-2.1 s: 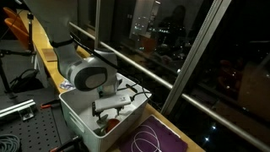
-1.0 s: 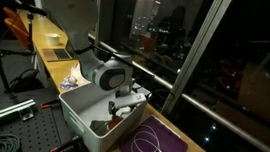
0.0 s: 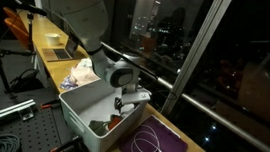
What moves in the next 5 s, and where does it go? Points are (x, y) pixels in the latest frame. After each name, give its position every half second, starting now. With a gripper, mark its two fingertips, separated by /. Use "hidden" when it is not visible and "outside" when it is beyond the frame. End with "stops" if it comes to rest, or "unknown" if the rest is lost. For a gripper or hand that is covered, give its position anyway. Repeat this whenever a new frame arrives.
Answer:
small grey-white sock: (125, 110) (126, 111) (126, 111) (126, 113) (125, 114) (122, 92) (114, 64) (91, 41) (87, 46) (90, 65) (90, 65)
gripper: (134, 110)/(120, 113) (132, 113)/(118, 115) (131, 114)/(120, 116) (127, 116)/(124, 117) (123, 116)/(123, 116) (128, 98)/(128, 98) (114, 62)/(114, 62) (87, 39)/(87, 39) (86, 34)/(85, 34) (99, 44)/(90, 45) (114, 74)/(97, 74)

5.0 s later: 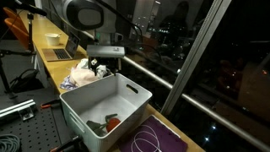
red plush toy with green leaves: (104, 125) (104, 125) (104, 125) (104, 125) (104, 125) (103, 127) (102, 117) (96, 91) (88, 58) (86, 47) (85, 46)
gripper: (114, 74)/(97, 74) (113, 101)/(94, 101) (115, 108)/(96, 109) (116, 116)/(98, 120) (122, 120)/(104, 126) (116, 128)/(106, 130) (111, 119)/(108, 120) (103, 89)/(100, 90) (96, 54)/(93, 54) (89, 42)/(86, 42) (92, 42)/(90, 42)

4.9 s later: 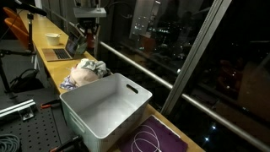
red plush toy with green leaves: (85, 45) (86, 55) (87, 65) (88, 72) stops
gripper: (92, 41)/(89, 42) (95, 46)/(86, 47) (97, 47)/(81, 48) (93, 49)/(77, 49) (96, 52)/(80, 53) (102, 57)/(89, 58) (100, 65)/(87, 65) (98, 63)/(86, 61) (100, 64)/(88, 63) (98, 69)/(87, 67) (100, 71)/(91, 69)

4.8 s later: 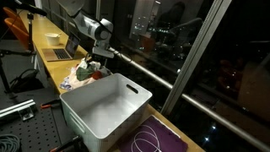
red plush toy with green leaves: (88, 73) (90, 74) (90, 74) (94, 72) (106, 63) (120, 41) (131, 23) (128, 34) (112, 68) (96, 111) (95, 114)
white towel: (92, 68) (92, 67) (92, 67) (94, 65) (98, 61) (117, 60) (132, 58) (121, 47) (116, 78) (109, 109) (108, 111)
gripper: (100, 70)/(88, 68) (100, 72)/(94, 71) (99, 74)/(97, 73) (100, 63)/(98, 63) (110, 44)/(108, 43) (130, 21)/(128, 20) outside outside (126, 16)/(119, 14) (130, 19)/(109, 14) (114, 32)/(94, 29)

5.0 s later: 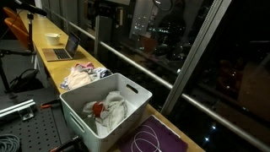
peach cloth: (79, 79) (79, 79) (79, 79) (79, 79) (79, 79) (79, 80) (80, 81) (85, 76) (91, 68) (102, 59) (121, 49)
light grey cloth: (91, 74) (91, 74) (91, 74) (91, 74) (91, 74) (91, 75) (92, 77) (97, 71) (103, 63) (115, 54) (140, 42)
gripper: (114, 32)/(94, 29) (105, 49)/(88, 50) (99, 65)/(84, 66) (96, 68)/(82, 69) (94, 67)/(81, 67) (90, 74)/(77, 74) (89, 80)/(81, 79) (91, 79)/(88, 78) (97, 62)/(94, 62) (112, 35)/(108, 35) (139, 3)/(134, 3)

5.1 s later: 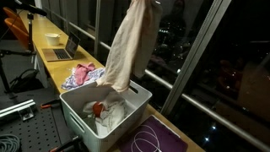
peach cloth: (126, 46) (137, 64) (131, 68) (124, 70) (116, 73) (112, 78) (111, 92) (105, 115) stops
light grey cloth: (147, 39) (158, 44) (150, 48) (140, 53) (130, 57) (125, 66) (128, 81) (129, 104) stops
gripper: outside (156, 12)/(151, 12) (151, 24)/(146, 24) (138, 26)/(133, 25) (126, 33)/(121, 32) (119, 43)/(114, 42) (126, 55)/(118, 53) (129, 51)/(110, 47) (112, 43)/(94, 40) (96, 44)/(81, 42) (90, 59)/(77, 57)

